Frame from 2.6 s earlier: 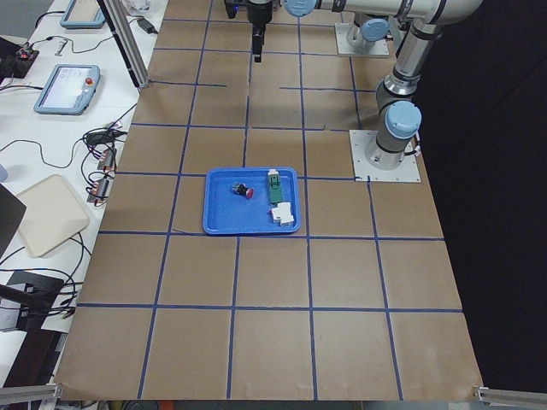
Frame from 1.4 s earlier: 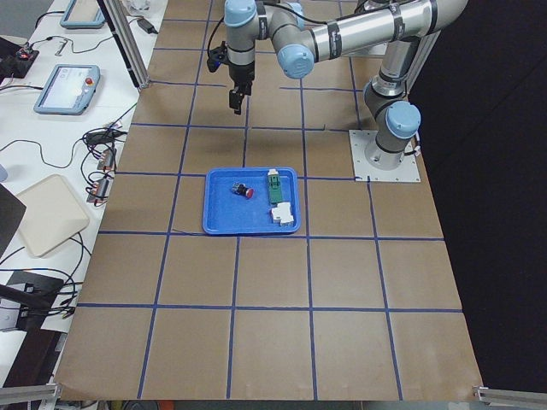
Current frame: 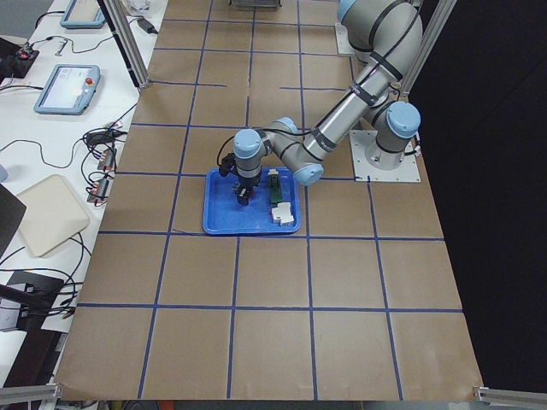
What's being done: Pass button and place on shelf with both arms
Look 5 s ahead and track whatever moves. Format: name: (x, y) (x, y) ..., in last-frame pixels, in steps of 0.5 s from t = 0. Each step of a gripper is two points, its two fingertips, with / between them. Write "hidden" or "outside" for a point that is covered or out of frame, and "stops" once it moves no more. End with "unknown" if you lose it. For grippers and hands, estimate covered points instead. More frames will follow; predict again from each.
red-capped black push button: (243, 190) (234, 170) (226, 149) hidden hidden hidden hidden hidden hidden hidden hidden
black robot gripper: (244, 204)/(240, 198) (235, 180)/(233, 174) (225, 156)/(227, 150) outside outside outside outside outside outside outside outside

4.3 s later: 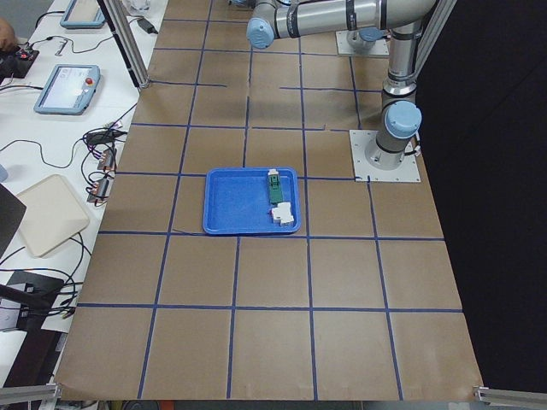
black robot gripper: outside outside outside outside outside outside outside (241, 45)/(237, 35) (248, 51)/(247, 43) (255, 55)/(254, 47) (262, 57)/(261, 50)

